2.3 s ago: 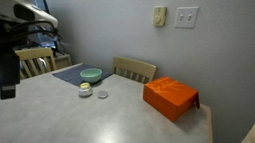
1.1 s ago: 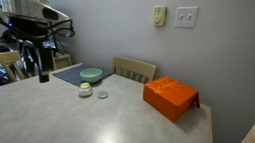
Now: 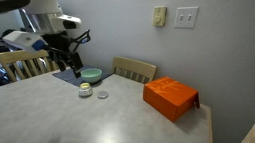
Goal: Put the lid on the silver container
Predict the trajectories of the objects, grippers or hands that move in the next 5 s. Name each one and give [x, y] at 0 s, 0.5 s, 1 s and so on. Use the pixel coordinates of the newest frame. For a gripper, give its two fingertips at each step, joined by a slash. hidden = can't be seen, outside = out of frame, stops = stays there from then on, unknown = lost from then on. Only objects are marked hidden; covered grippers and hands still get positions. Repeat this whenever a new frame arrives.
gripper: [78, 76]/[64, 70] [87, 75]/[75, 71] [98, 75]/[87, 71] [101, 88]/[90, 83] [105, 90]/[95, 85] [109, 92]/[100, 86] [110, 93]/[101, 88] [108, 95]/[100, 89] [107, 97]/[100, 90] [106, 99]/[100, 93] [105, 99]/[99, 93]

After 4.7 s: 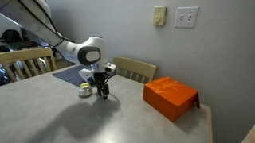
round silver lid: [103, 95] [103, 95] [103, 95] [104, 90] [91, 83] [79, 81] [77, 83] [79, 84] [81, 84] stops
gripper: [105, 99]/[100, 93] [104, 99]/[99, 94] [104, 98]/[99, 94] [106, 93]/[101, 90] [95, 84]/[89, 81] [81, 81]/[74, 79] [80, 85]/[73, 84] [83, 85]/[75, 84] [87, 84]/[79, 83] [87, 86]/[78, 86] [88, 86]/[79, 86]

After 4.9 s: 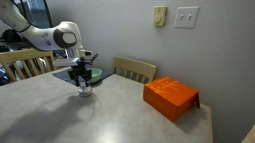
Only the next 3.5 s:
gripper: [88, 86]/[79, 86] [89, 87]/[80, 86] [87, 91]/[78, 90] [88, 91]/[79, 90] [87, 89]/[78, 88] [88, 89]/[78, 87] [89, 85]/[76, 84] [84, 77]/[70, 76]

